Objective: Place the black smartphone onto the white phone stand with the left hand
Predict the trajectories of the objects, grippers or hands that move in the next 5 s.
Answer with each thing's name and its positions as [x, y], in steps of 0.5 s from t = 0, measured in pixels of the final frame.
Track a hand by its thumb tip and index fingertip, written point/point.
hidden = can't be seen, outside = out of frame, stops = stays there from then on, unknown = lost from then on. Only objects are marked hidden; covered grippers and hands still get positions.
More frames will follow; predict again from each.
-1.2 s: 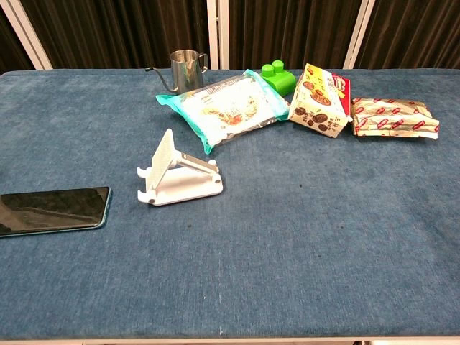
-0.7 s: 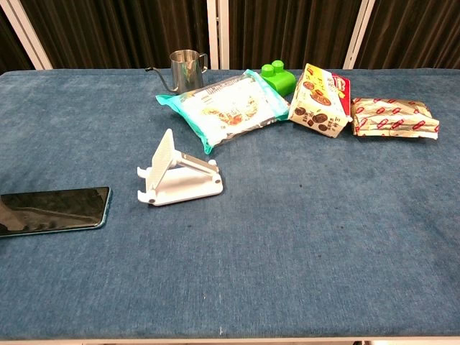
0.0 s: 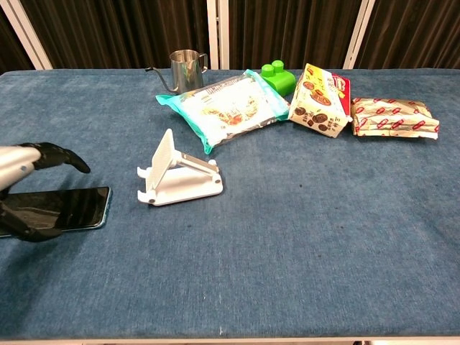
black smartphone: [50, 211] [50, 210] [46, 199] [42, 184] [61, 149] [103, 131] [146, 132] [162, 133] [169, 136] [167, 142] [164, 145]
left robot hand: [61, 232]/[89, 171] [72, 232]/[92, 185] [69, 220]/[90, 179] [63, 203]/[87, 160] [76, 163]/[93, 117] [118, 138]/[128, 95] [165, 138]/[171, 99] [180, 141]/[183, 100] [186, 143]/[186, 102] [185, 152]/[183, 100] [182, 157]/[178, 93]

